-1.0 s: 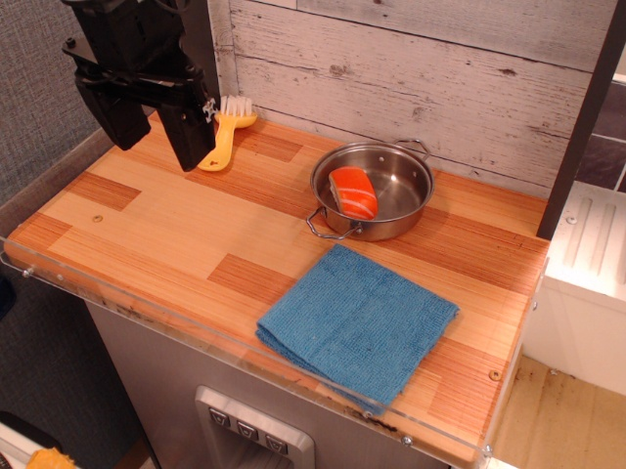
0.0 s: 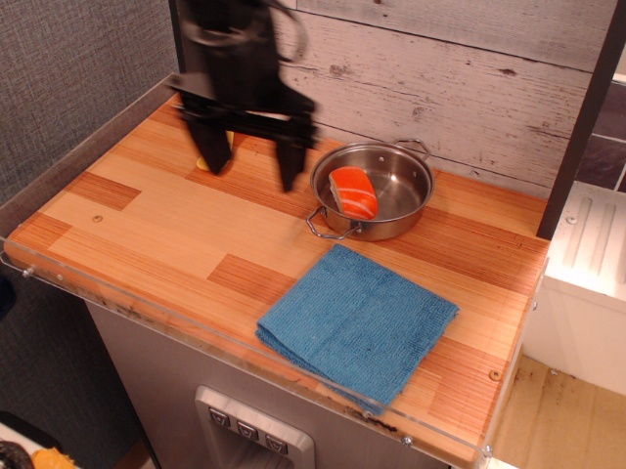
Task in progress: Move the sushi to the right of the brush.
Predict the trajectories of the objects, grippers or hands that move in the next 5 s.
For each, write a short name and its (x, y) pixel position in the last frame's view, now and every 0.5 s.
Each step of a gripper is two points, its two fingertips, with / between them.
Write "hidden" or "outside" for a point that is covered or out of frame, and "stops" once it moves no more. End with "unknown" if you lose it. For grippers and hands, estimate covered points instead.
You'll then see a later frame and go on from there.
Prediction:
salmon sushi: (353, 193) (353, 193) (353, 193) (351, 196) (359, 198) (357, 198) (351, 178) (304, 143) (256, 107) (254, 140) (253, 164)
black robot gripper: (217, 171)/(289, 190) (310, 165)/(380, 181) (335, 178)/(402, 192) (323, 188)/(391, 201) (320, 193)/(386, 206) (327, 201)/(381, 212) (328, 177)/(376, 187) (285, 141)/(328, 153) (243, 105)/(281, 120) (240, 137)/(277, 152) (241, 161)/(276, 176)

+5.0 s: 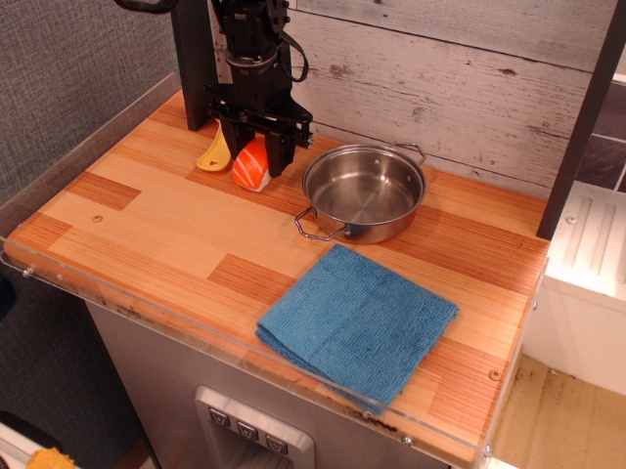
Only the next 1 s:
black robot gripper: (241, 161)/(276, 176) (228, 151)/(277, 169) (179, 127)/(236, 149)

